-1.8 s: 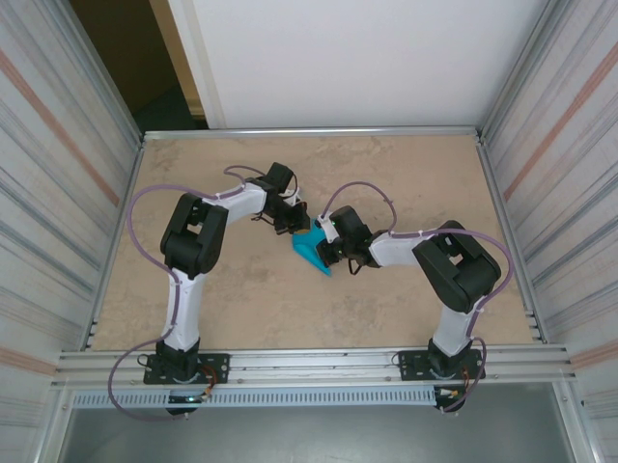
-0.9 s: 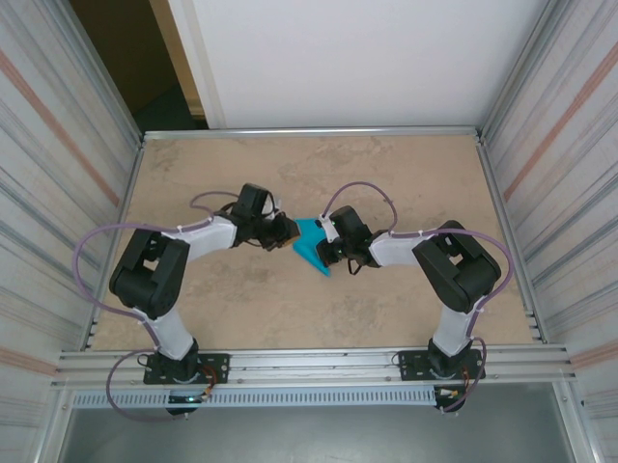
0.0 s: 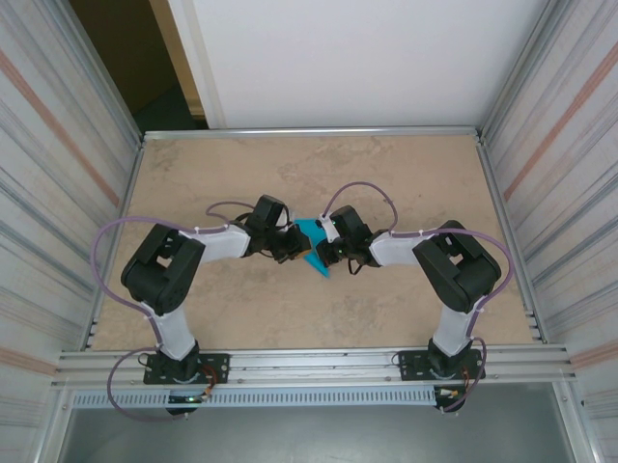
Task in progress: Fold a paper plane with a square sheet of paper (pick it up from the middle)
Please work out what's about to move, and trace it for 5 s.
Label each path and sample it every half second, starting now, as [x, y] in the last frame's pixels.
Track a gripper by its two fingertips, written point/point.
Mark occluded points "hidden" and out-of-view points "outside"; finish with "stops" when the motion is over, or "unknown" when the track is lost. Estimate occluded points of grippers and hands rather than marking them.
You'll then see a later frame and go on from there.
robot's left gripper: [311, 251]/[312, 250] [309, 254]/[310, 253] [309, 255]/[310, 254] [308, 254]/[309, 253] [308, 254]/[309, 253] [308, 254]/[310, 253] [308, 254]/[310, 253] [308, 254]/[310, 253] [302, 230]/[304, 229] stops

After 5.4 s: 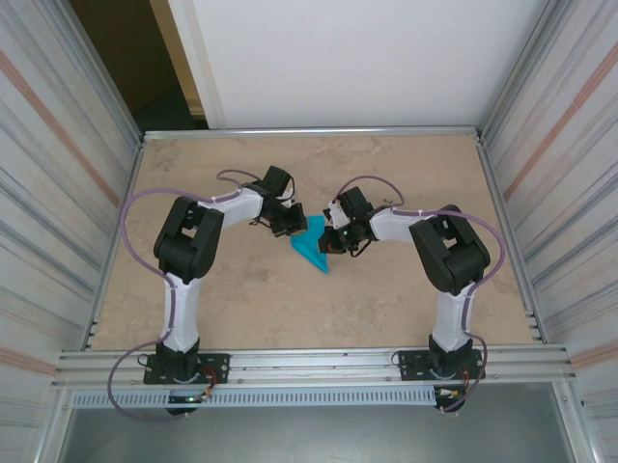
robot's left gripper: [305, 231]/[306, 231] [304, 221]/[307, 219] [313, 248]/[315, 247] [312, 252]/[313, 251] [308, 256]/[309, 255] [307, 257]/[308, 256] [305, 248]/[308, 246] stops
robot's right gripper: [319, 250]/[319, 250] [319, 250]/[319, 250] [319, 250]/[319, 250] [319, 250]/[319, 250] [319, 250]/[319, 250] [319, 250]/[319, 250] [319, 250]/[319, 250] [319, 250]/[319, 250] [323, 229]/[330, 229] [311, 257]/[311, 257] [312, 260]/[312, 260]

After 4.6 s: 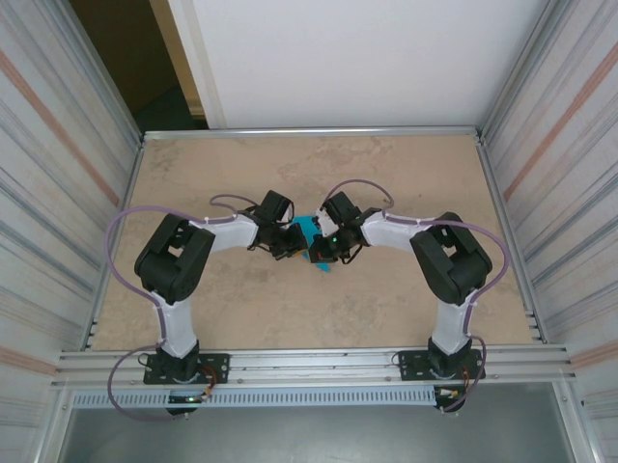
robot's left gripper: [305, 250]/[306, 250] [305, 250]/[307, 250] [306, 250]/[307, 250] [306, 250]/[307, 250] [306, 250]/[307, 250] [306, 250]/[307, 250] [306, 250]/[307, 249] [309, 244]/[310, 244] [312, 256]/[312, 256] [298, 245]/[298, 245] [282, 229]/[282, 229]
robot's right gripper: [311, 260]/[311, 260] [312, 260]/[312, 260] [312, 261]/[312, 261] [317, 268]/[317, 268] [322, 273]/[322, 273] [326, 269]/[326, 269] [317, 262]/[317, 262] stops

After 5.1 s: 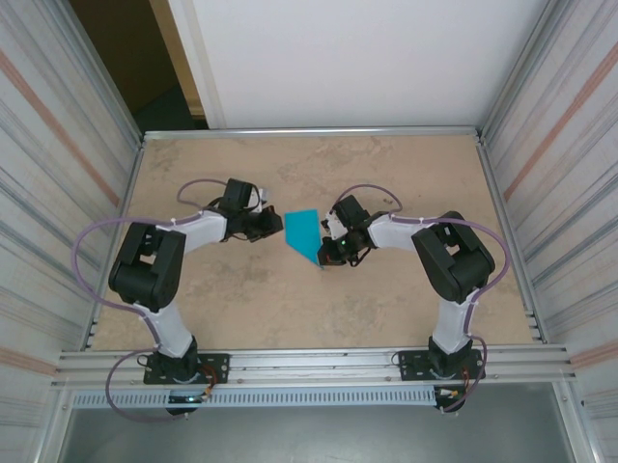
robot's left gripper: [284, 228]/[284, 228] [304, 248]/[304, 248] [304, 247]/[305, 247] [305, 248]/[305, 248] [305, 233]/[309, 231] [285, 245]/[292, 239] [287, 244]/[295, 236] [293, 238]/[299, 232] [300, 236]/[304, 232] stops
robot's right gripper: [320, 262]/[320, 262] [320, 263]/[320, 263] [309, 251]/[309, 251] [320, 265]/[320, 265] [330, 255]/[331, 255] [311, 240]/[314, 240] [317, 242]/[320, 243] [318, 242]/[320, 243] [318, 242]/[321, 243] [319, 241]/[323, 242] [326, 233]/[336, 233]

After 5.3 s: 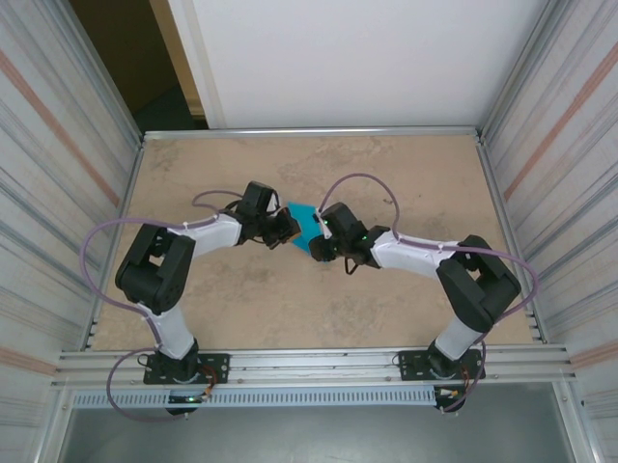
robot's left gripper: [300, 233]/[301, 232] [298, 237]/[298, 237] [298, 236]/[298, 236] [298, 235]/[298, 234] [276, 224]/[281, 219] [285, 244]/[288, 242] [290, 246]/[291, 245] [290, 246]/[293, 243] [290, 246]/[293, 244] [290, 246]/[293, 243] [294, 243]/[300, 239]
robot's right gripper: [315, 246]/[326, 241] [311, 253]/[321, 247] [311, 251]/[319, 247] [314, 251]/[318, 248] stops

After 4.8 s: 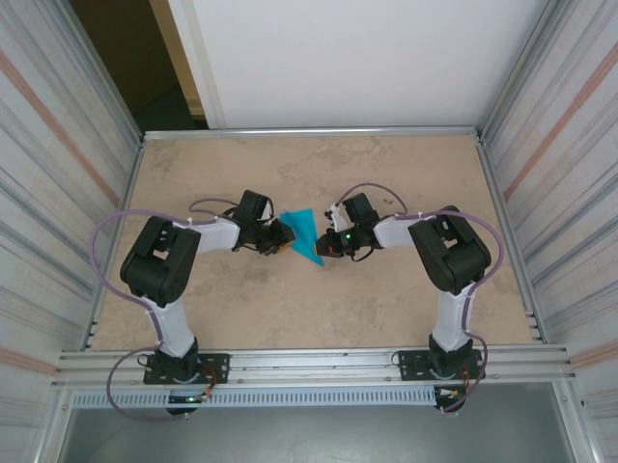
robot's left gripper: [291, 244]/[295, 240] [296, 242]/[304, 238] [297, 240]/[306, 235] [299, 239]/[308, 235] [298, 240]/[310, 236] stops

